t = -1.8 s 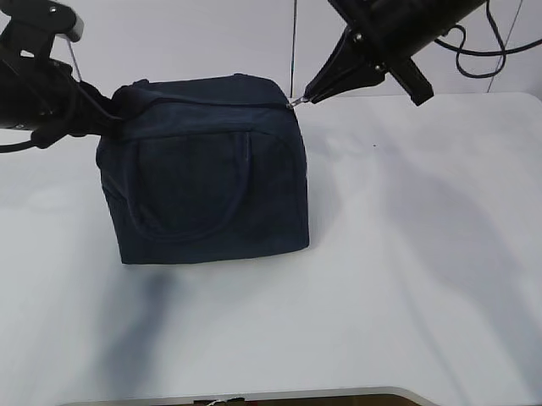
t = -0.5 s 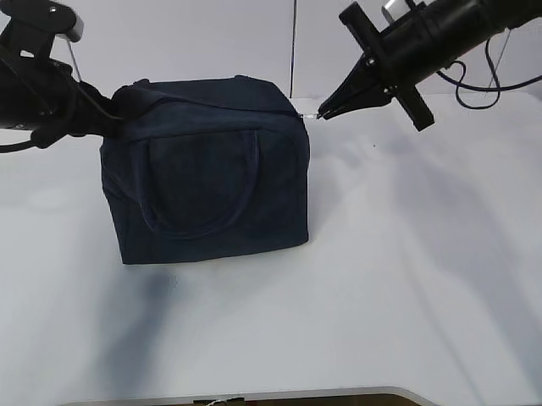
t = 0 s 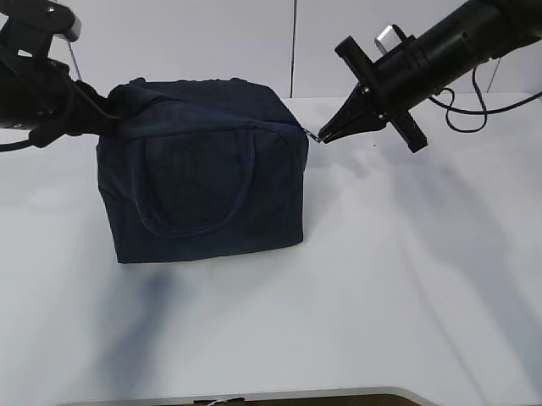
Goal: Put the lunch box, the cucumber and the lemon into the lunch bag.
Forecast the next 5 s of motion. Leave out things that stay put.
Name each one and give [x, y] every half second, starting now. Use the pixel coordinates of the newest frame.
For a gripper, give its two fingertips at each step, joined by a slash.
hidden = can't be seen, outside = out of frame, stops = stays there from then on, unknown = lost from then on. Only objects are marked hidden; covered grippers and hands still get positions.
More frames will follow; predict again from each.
robot's left gripper: [126, 109]/[126, 109] [126, 109]/[126, 109] [128, 110]/[128, 110] [128, 110]/[128, 110] [129, 110]/[129, 110] [131, 111]/[131, 111] [135, 113]/[135, 113] [143, 116]/[143, 116] [140, 112]/[147, 123] [99, 79]/[109, 118] outside
robot's right gripper: [323, 138]/[323, 138] [332, 161]/[332, 161] [328, 174]/[328, 174] [322, 180]/[322, 180] [320, 179]/[320, 179] [317, 176]/[319, 178] [310, 139]/[324, 146] [337, 117]/[343, 106] [360, 113]/[363, 97] [372, 101]/[375, 82] [403, 31]/[414, 14]

